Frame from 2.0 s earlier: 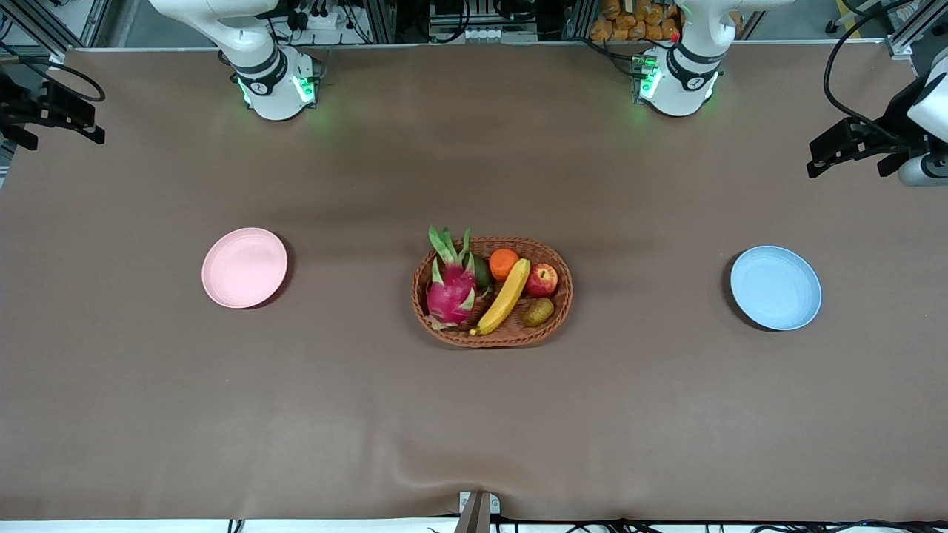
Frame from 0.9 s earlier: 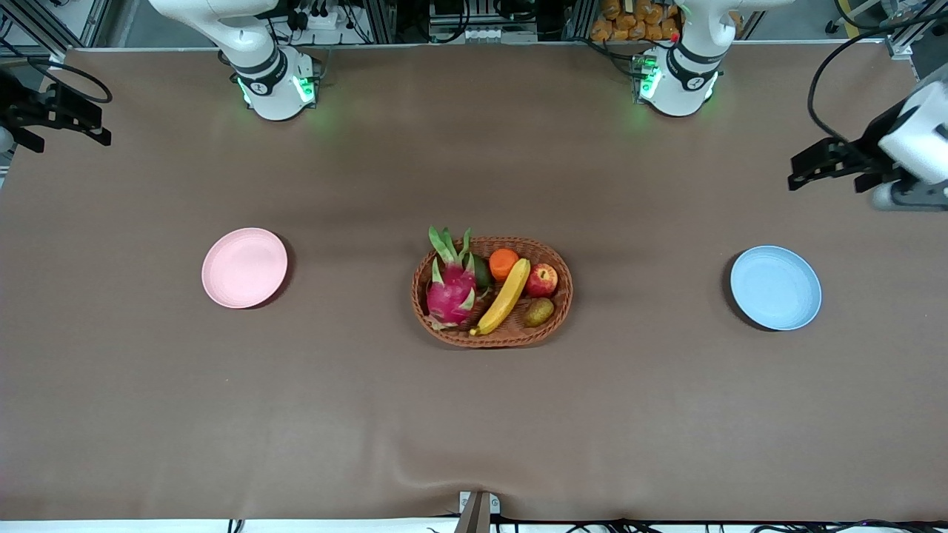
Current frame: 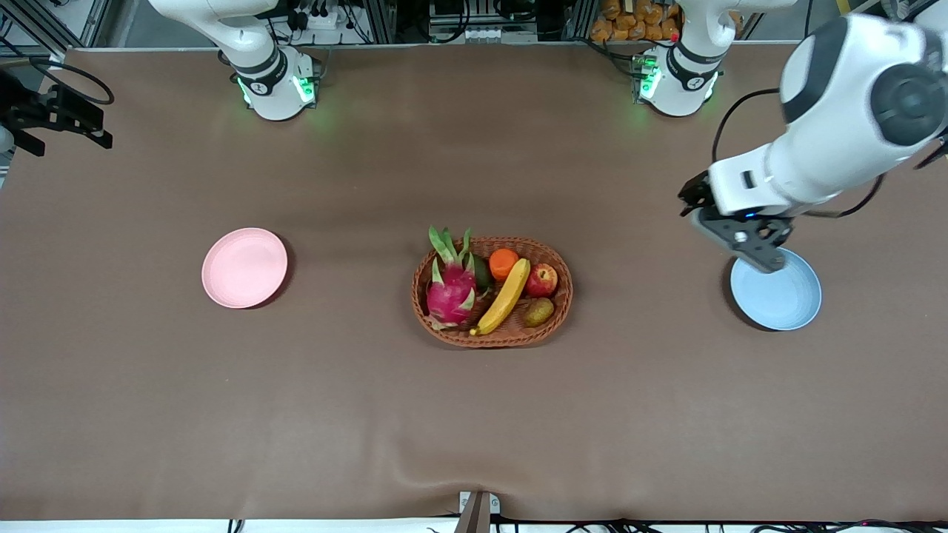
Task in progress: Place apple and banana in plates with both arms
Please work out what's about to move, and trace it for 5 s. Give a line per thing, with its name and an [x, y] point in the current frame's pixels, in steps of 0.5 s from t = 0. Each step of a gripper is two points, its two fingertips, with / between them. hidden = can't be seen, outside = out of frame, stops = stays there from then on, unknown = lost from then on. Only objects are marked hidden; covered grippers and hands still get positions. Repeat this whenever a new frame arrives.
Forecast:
red apple: [542, 280] [542, 280] [542, 280] [542, 280] [542, 280] [541, 281] [541, 281] [541, 281] hidden hidden [635, 265]
robot's left gripper: [686, 213]/[732, 244] [642, 215]/[677, 252] [614, 234]/[638, 274] [579, 246]/[602, 282] [552, 256]/[575, 290] [534, 259]/[556, 292] [532, 262]/[554, 294] [531, 265]/[550, 293] [536, 265]/[553, 291] [557, 248]/[575, 274] [622, 251]/[648, 276]
robot's right gripper: [46, 150]/[108, 142] [48, 150]/[111, 142] [48, 151]/[111, 143] [47, 152]/[110, 144] [47, 153]/[110, 145] [48, 153]/[111, 145] [49, 153]/[112, 145] [51, 153]/[114, 144] [45, 151]/[109, 141] [65, 146]/[126, 130] [164, 167]/[223, 159]

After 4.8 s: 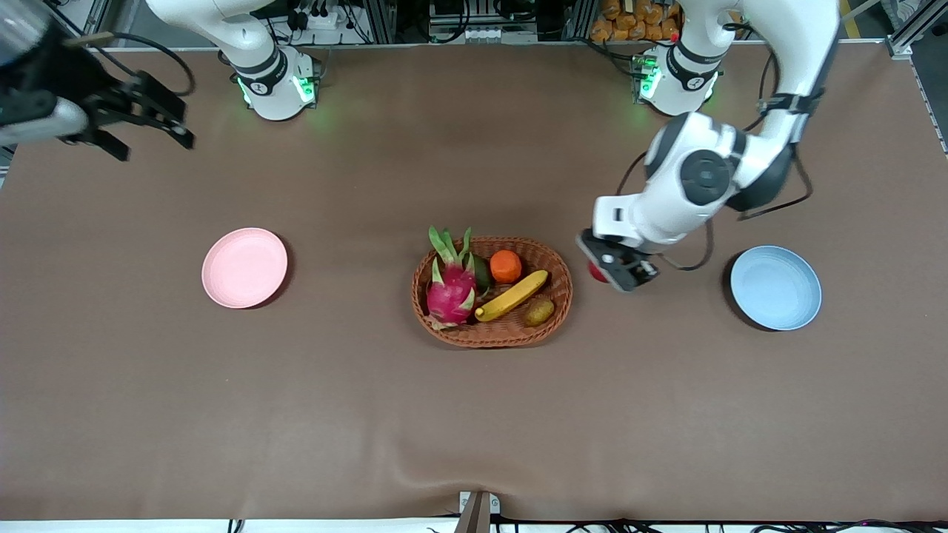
red apple: [603, 266] [690, 264] [750, 268] [766, 273] [779, 278] stops
robot's left gripper: [594, 250]/[616, 276] [682, 249]/[712, 271] [739, 256]/[770, 271] [764, 267]/[794, 279] [770, 274]/[799, 284] [765, 274]/[793, 283] [768, 274]/[800, 284] [770, 278]/[808, 290] [789, 288]/[830, 302] [807, 288]/[851, 304] [816, 296]/[865, 315]
robot's right gripper: [125, 153]/[185, 141] [245, 190]/[302, 189] [367, 245]/[422, 238] [427, 293]/[473, 269] [460, 306]/[488, 286] [473, 312]/[490, 297] [473, 317]/[490, 301] stops

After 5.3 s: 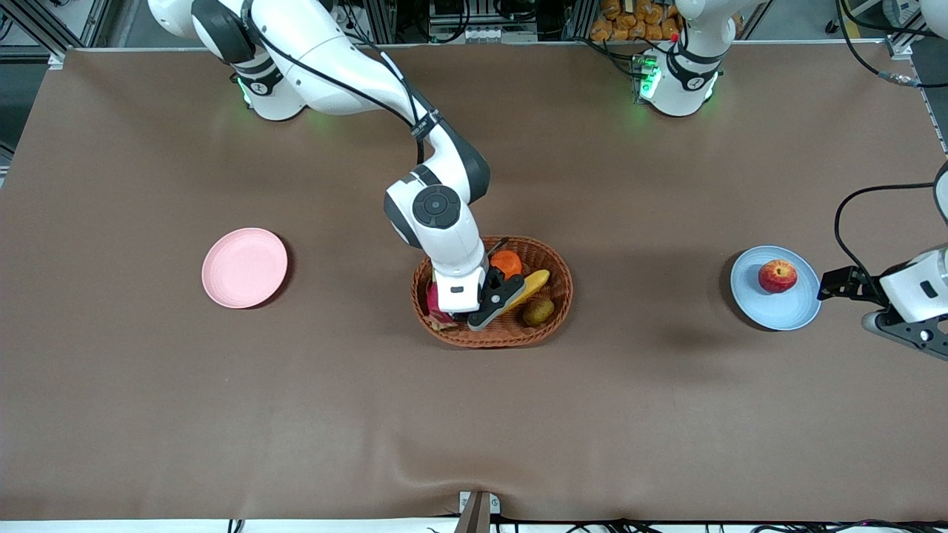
yellow banana: [514, 296] [514, 295] [514, 289] [507, 271] [440, 246] [342, 235] [262, 239] [232, 250] [237, 251] stops
robot's left gripper: [824, 296]/[876, 315] [820, 264]/[878, 274] [813, 208]/[874, 203] [852, 163]/[917, 154] [874, 139]/[939, 127] [876, 145]/[942, 133] [872, 152]/[939, 142] [872, 152]/[939, 143] stops
robot's right gripper: [480, 318]/[489, 310] [482, 317]/[488, 312] [482, 312]/[488, 307] [483, 294]/[489, 287] [392, 265]/[401, 258] [286, 250]/[296, 245] [198, 262]/[207, 257] [175, 267]/[184, 263] [191, 271]/[198, 268] [202, 275]/[211, 270] [177, 288]/[210, 272]

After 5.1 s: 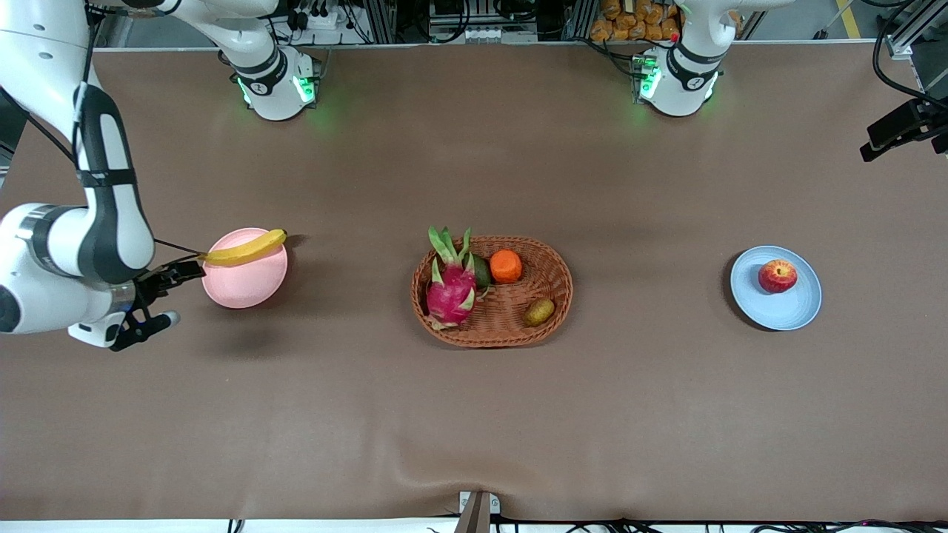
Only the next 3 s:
robot's right gripper: [165, 289]/[200, 271] [108, 279]/[151, 256] [79, 214]/[132, 204] [103, 178]/[159, 174] [75, 164]/[135, 163] [52, 156]/[115, 158] [51, 160]/[114, 162]

